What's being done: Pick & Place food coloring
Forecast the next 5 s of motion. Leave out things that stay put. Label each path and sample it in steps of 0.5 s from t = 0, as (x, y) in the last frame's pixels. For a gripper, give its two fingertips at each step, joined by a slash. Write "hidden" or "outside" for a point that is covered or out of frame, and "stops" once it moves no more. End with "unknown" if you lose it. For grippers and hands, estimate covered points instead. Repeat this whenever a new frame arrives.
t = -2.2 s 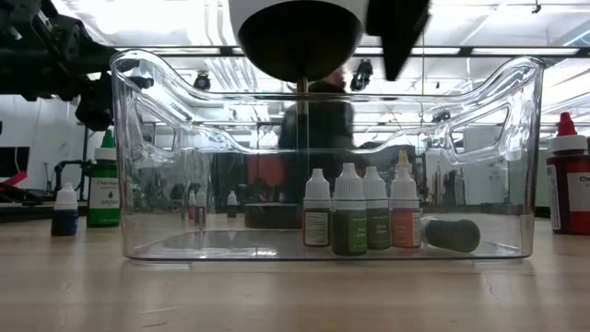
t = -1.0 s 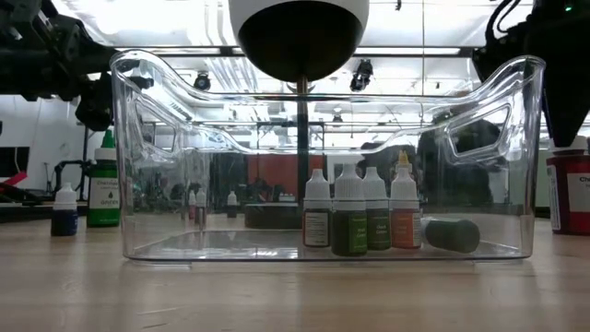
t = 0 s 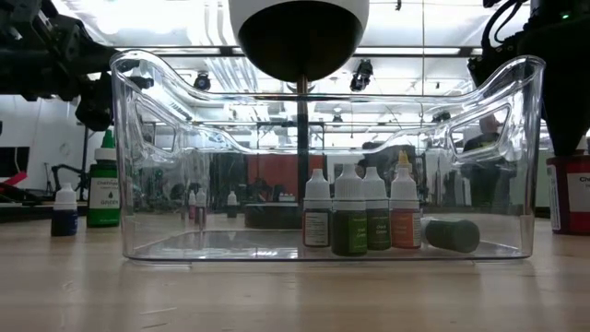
large red food coloring bottle: (572, 178) (568, 139) (564, 99) (547, 64) (510, 34) (455, 23) (418, 47) (395, 91) (383, 123) (379, 144) (386, 160)
robot's right gripper: (565, 157)/(566, 165) (565, 159)/(565, 163) (570, 116)/(565, 122) (556, 24)/(542, 40) outside/(495, 14) outside/(440, 5) (404, 2)/(399, 23) (381, 69)/(385, 79) (356, 98)/(366, 106) (365, 125)/(374, 130) (360, 135)/(370, 140)

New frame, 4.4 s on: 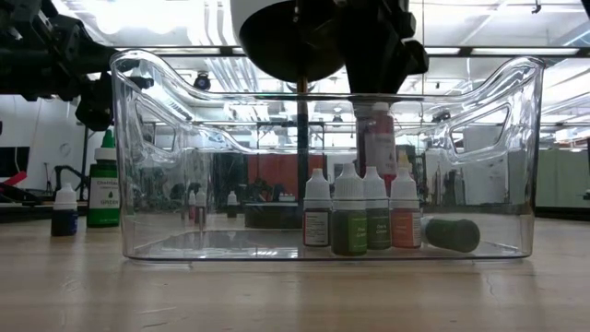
large red food coloring bottle: (378, 141) (384, 157) (391, 172) stops
robot's right gripper: (362, 118)/(372, 123) (357, 130)/(367, 135) (370, 145)/(381, 149) (369, 125)/(383, 134) (385, 46)/(396, 68) outside/(499, 10) outside outside outside outside outside

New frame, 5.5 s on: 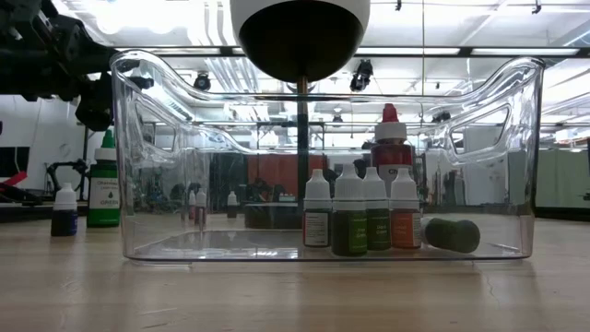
large orange food coloring bottle: hidden hidden hidden hidden hidden hidden (320, 80) (328, 113) (337, 147) (344, 174) (344, 175)
robot's right gripper: outside outside outside outside outside (309, 22)/(322, 46) (313, 85)/(329, 97) (317, 134)/(332, 140) (321, 159)/(335, 163) (338, 174)/(353, 176) (328, 161)/(346, 166)

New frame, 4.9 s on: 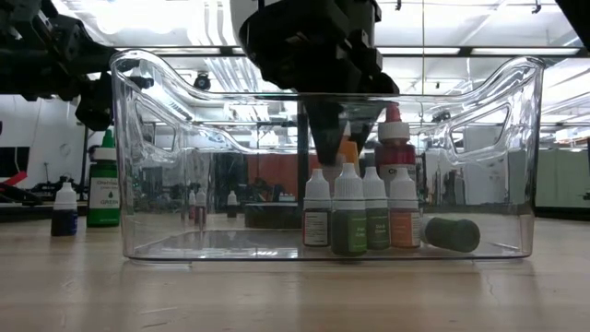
robot's right gripper: (327, 162)/(346, 167) (340, 135)/(358, 142) (356, 54)/(372, 73) (459, 59)/(466, 72) (503, 86)/(495, 93) (460, 78)/(454, 86) (427, 106)/(422, 112) (406, 137)/(403, 144) (404, 163)/(399, 167) (403, 172)/(398, 175) (402, 174)/(399, 176)

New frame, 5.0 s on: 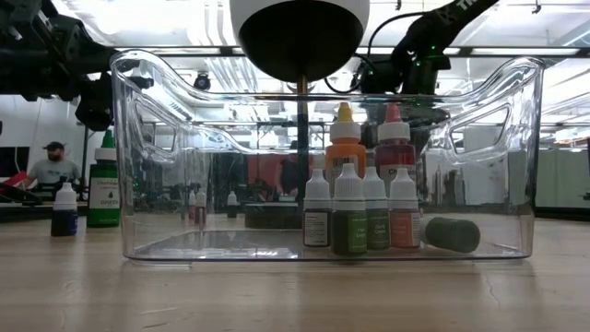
large yellow food coloring bottle: hidden (412, 164) (477, 106) (543, 83) (584, 45) (531, 9) (407, 12) (337, 55) (303, 108) (299, 147) (301, 161)
robot's right gripper: (402, 174)/(399, 176) (406, 149)/(405, 151) (470, 90)/(466, 95) (556, 47)/(541, 59) outside/(586, 26) outside outside (318, 0)/(319, 20) (292, 68)/(294, 79) (295, 121)/(297, 127) (298, 134)/(300, 140)

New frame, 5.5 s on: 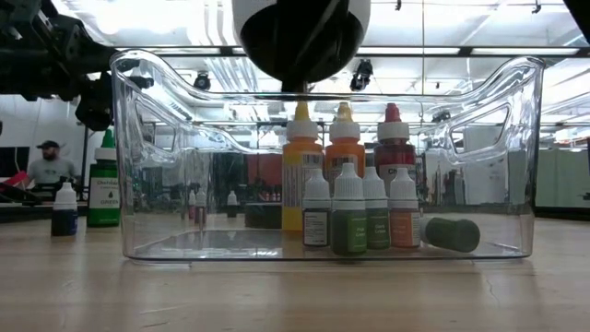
robot's right gripper: (282, 76)/(288, 95) outside/(296, 26) outside outside outside/(473, 19) (460, 45)/(445, 77) (450, 89)/(448, 113) (453, 103)/(454, 127) (455, 82)/(455, 109) (455, 76)/(456, 113) (454, 79)/(455, 115)

